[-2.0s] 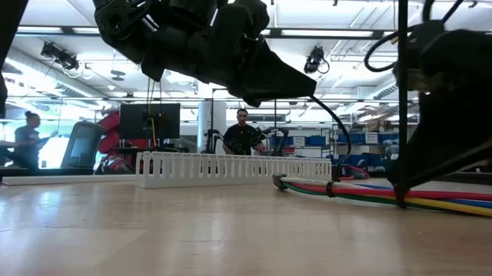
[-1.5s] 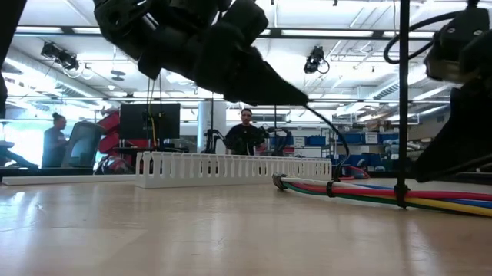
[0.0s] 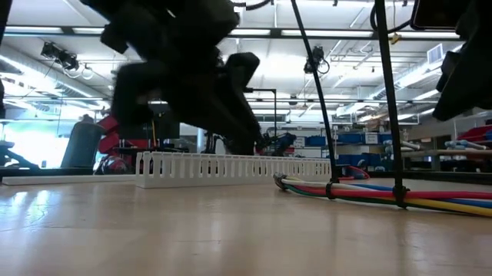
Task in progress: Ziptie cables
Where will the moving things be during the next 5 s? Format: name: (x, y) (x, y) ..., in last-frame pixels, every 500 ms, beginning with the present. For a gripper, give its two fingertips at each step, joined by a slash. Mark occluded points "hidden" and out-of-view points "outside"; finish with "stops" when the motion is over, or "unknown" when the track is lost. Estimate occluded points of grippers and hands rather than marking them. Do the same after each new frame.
multicolored cable bundle: (382, 195) (382, 195) (392, 195) (385, 188) (377, 174) (365, 161) (355, 161) (352, 162) (344, 177) (342, 182) (342, 182)
black zip tie: (320, 92) (320, 92) (338, 94) (334, 95) (324, 98) (318, 88) (326, 92) (327, 96) (268, 159) (249, 178) (247, 179)
black zip tie: (391, 100) (391, 100) (387, 100) (398, 95) (385, 100) (371, 127) (388, 183) (378, 196) (321, 197) (308, 196) (308, 195)
robot's left gripper: (258, 130)/(246, 137) (287, 176)/(275, 183) (315, 168)/(303, 175) (309, 188)/(302, 193) (280, 146)/(279, 147) (275, 120)/(275, 120) (277, 115)/(278, 115) (278, 113)/(279, 114) (278, 110)/(279, 111) (278, 106)/(278, 106) (291, 113)/(292, 114)
robot's right gripper: (452, 96)/(442, 112) (453, 105)/(445, 119) (459, 104)/(450, 118) (458, 104)/(449, 119) (415, 123)/(410, 128) (370, 135)/(366, 134) (366, 164)/(362, 160) (355, 161)/(351, 155) (351, 168)/(347, 163) (367, 190)/(363, 186) (364, 173)/(360, 171)

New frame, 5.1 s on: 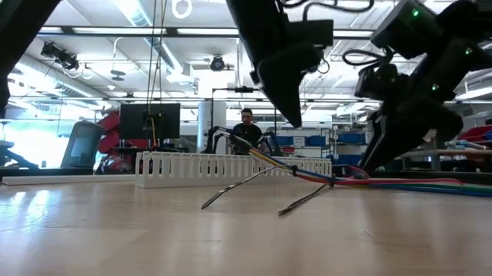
multicolored cable bundle: (342, 182) (342, 182) (342, 182) (342, 181) (343, 178) (347, 169) (352, 160) (347, 151) (336, 141) (324, 132) (320, 138)
black zip tie: (247, 179) (247, 179) (248, 180) (258, 184) (288, 187) (296, 181) (304, 176) (295, 166) (273, 154) (252, 143) (251, 143)
black zip tie: (308, 195) (308, 195) (310, 196) (321, 197) (338, 197) (347, 194) (355, 191) (342, 182) (316, 169) (290, 156) (286, 154)
robot's left gripper: (295, 123)/(296, 124) (288, 145)/(288, 147) (274, 155)/(271, 157) (259, 169)/(255, 172) (258, 165)/(259, 166) (253, 152)/(253, 153) (261, 145)/(262, 145) (263, 127)/(264, 127) (261, 98)/(262, 99) (239, 87)/(240, 87) (235, 88)/(235, 88)
robot's right gripper: (366, 168)/(362, 166) (370, 157)/(365, 157) (370, 157)/(365, 156) (369, 156)/(365, 156) (365, 151)/(357, 151) (349, 162)/(343, 159) (343, 160)/(337, 158) (354, 172)/(350, 170) (357, 175)/(354, 172) (368, 182)/(364, 179) (371, 183)/(370, 183)

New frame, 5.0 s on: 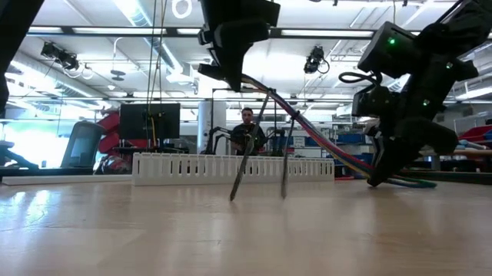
multicolored cable bundle: (320, 138) (306, 146) (278, 129) (265, 135) (252, 141) (248, 148) (246, 156) (244, 159) (243, 164) (241, 166) (239, 168)
black zip tie: (251, 143) (258, 157) (304, 166) (290, 168) (276, 170) (275, 170) (277, 171) (273, 171) (273, 169) (275, 164) (239, 143)
black zip tie: (286, 154) (303, 175) (331, 172) (317, 175) (303, 178) (292, 172) (283, 164) (277, 159) (280, 125) (283, 102) (268, 99)
robot's left gripper: (235, 88)/(235, 88) (218, 109)/(219, 110) (215, 130)/(216, 130) (200, 131)/(201, 132) (186, 144)/(187, 145) (187, 154)/(188, 154) (185, 155)/(187, 155) (180, 151)/(182, 152) (181, 150)/(183, 151) (179, 149)/(182, 151) (168, 147)/(171, 151)
robot's right gripper: (371, 183)/(370, 183) (365, 180)/(364, 180) (330, 141)/(330, 141) (328, 141)/(328, 140) (317, 152)/(317, 152) (319, 160)/(318, 159) (318, 161)/(317, 161) (319, 162)/(316, 161) (318, 161)/(316, 160) (315, 144)/(313, 144) (318, 136)/(316, 136)

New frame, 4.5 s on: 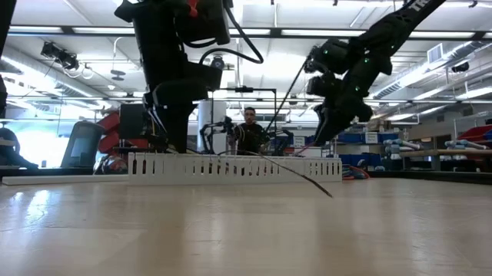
long white duct cover: (96, 179) (96, 179) (96, 179) (96, 179) (96, 179) (96, 179) (96, 179) (117, 175) (151, 157) (159, 168) (159, 177)
black zip tie: (275, 164) (239, 143) (222, 127) (232, 120) (241, 113) (241, 113) (241, 112) (241, 112) (241, 112) (245, 113) (247, 113)
black zip tie: (283, 102) (268, 99) (258, 97) (259, 97) (259, 97) stops
robot's left gripper: (179, 149)/(182, 151) (168, 147)/(171, 151) (169, 129)/(174, 134) (146, 147)/(152, 152) (138, 134)/(144, 135) (122, 159)/(129, 157) (118, 174)/(124, 173) (132, 181)/(133, 181) (164, 152)/(164, 152) (189, 116)/(189, 116) (188, 98)/(188, 98)
robot's right gripper: (315, 144)/(313, 144) (318, 136)/(316, 136) (341, 148)/(340, 148) (370, 153)/(370, 153) (403, 166)/(403, 166) (396, 170)/(396, 170) (381, 162)/(381, 162) (376, 161)/(376, 161) (371, 160)/(371, 160) (364, 158)/(364, 158) (359, 158)/(359, 158)

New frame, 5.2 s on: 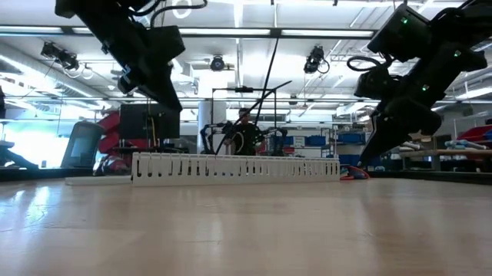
long white duct cover: (158, 179) (158, 179) (158, 179) (158, 179) (158, 179) (163, 177) (169, 175) (174, 173) (190, 158) (200, 154) (198, 172)
robot's left gripper: (180, 110)/(180, 110) (178, 121)/(178, 121) (173, 135)/(173, 135) (181, 130)/(183, 129) (184, 134)/(188, 134) (187, 170)/(192, 170) (186, 181)/(189, 181) (195, 172)/(195, 172) (206, 148)/(206, 148) (224, 126)/(224, 126) (224, 137)/(224, 137)
robot's right gripper: (360, 160)/(360, 160) (360, 160)/(360, 160) (351, 152)/(351, 152) (349, 153)/(349, 153) (340, 144)/(340, 144) (336, 141)/(336, 141) (336, 141)/(336, 141) (336, 141)/(336, 141) (336, 141)/(336, 141) (339, 145)/(339, 145) (336, 143)/(336, 143)

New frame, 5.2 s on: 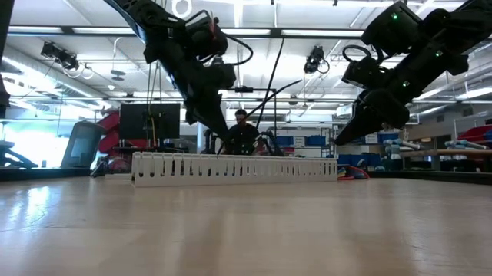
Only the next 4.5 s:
robot's left gripper: (227, 136)/(227, 136) (213, 144)/(214, 145) (197, 164)/(198, 164) (195, 168)/(196, 168) (193, 183)/(193, 183) (198, 168)/(198, 168) (203, 159)/(203, 159) (215, 140)/(215, 140) (209, 146)/(209, 146) (205, 162)/(205, 162)
robot's right gripper: (335, 142)/(335, 142) (335, 142)/(335, 142) (335, 142)/(335, 142) (335, 142)/(335, 142) (335, 142)/(335, 142) (335, 142)/(335, 142) (331, 139)/(331, 139) (335, 143)/(335, 143) (349, 163)/(349, 163) (324, 135)/(324, 135)

